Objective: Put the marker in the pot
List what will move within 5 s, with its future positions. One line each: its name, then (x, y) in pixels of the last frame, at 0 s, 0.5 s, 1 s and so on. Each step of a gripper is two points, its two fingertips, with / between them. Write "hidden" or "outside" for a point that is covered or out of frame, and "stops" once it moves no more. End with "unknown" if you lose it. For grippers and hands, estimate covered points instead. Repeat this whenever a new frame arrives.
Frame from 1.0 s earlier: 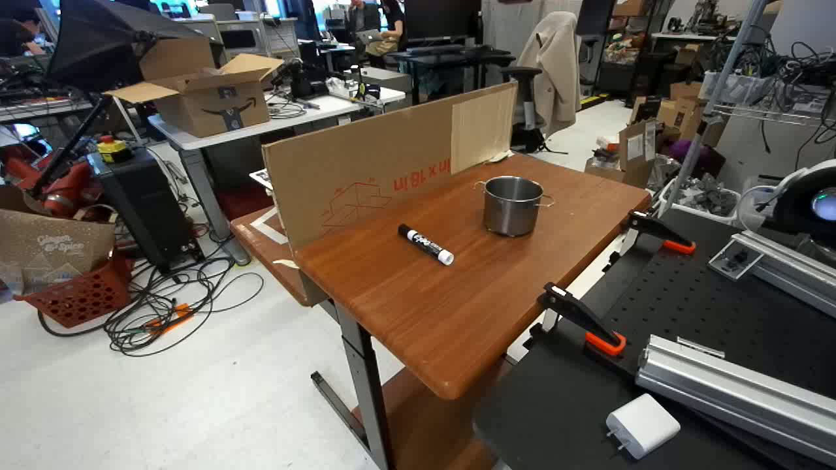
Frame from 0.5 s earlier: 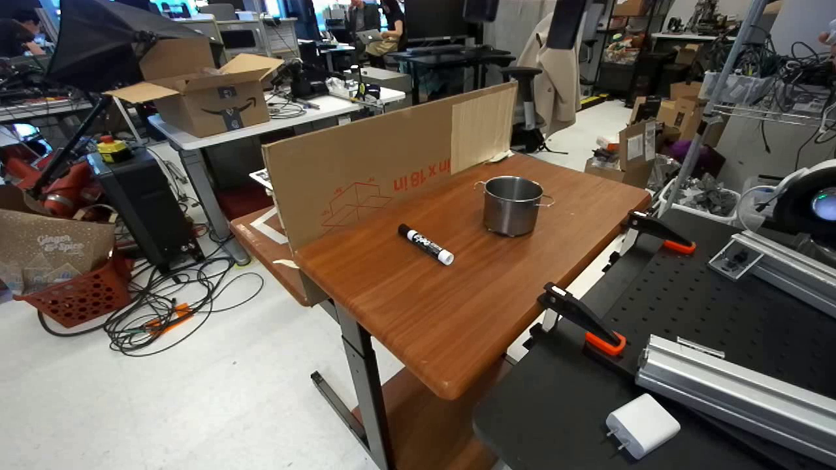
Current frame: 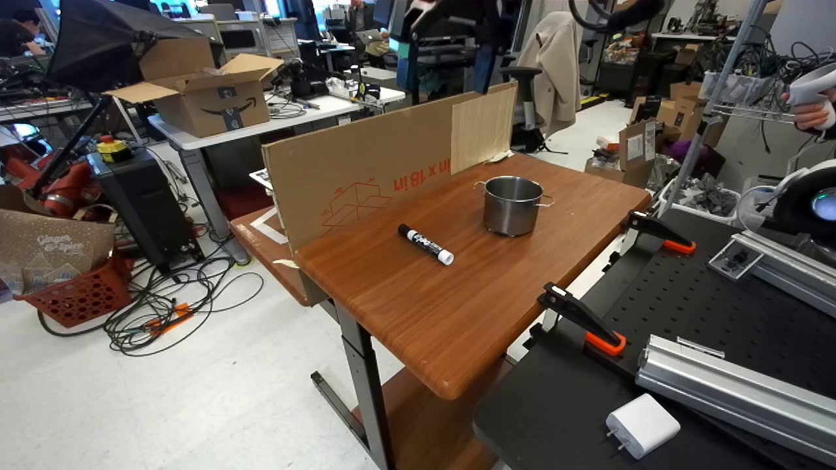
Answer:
black and white Expo marker: (426, 244) (426, 244) (426, 244) (426, 244) (426, 244) (425, 244) (412, 245) (406, 211) (434, 166) (484, 131) (494, 135)
gripper: (477, 89)/(410, 86) (455, 134)/(398, 140) (440, 170)/(386, 179) (436, 204)/(386, 216) (430, 222)/(382, 235) (420, 234)/(388, 243) (404, 233)/(394, 236) (392, 198)/(381, 199) (425, 144)/(414, 145) (480, 108)/(470, 108) (487, 114)/(476, 114)

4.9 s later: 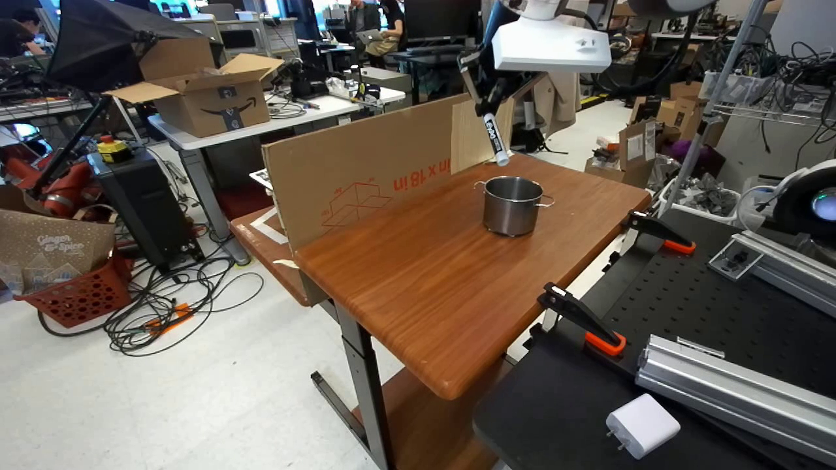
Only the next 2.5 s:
black and white Expo marker: (494, 133) (496, 148) (506, 164) (510, 176) (512, 183) (510, 188)
gripper: (488, 112)/(478, 112) (491, 123)/(481, 124) (504, 142)/(493, 143) (507, 153)/(497, 153) (513, 162)/(497, 164) (526, 156)/(483, 161)

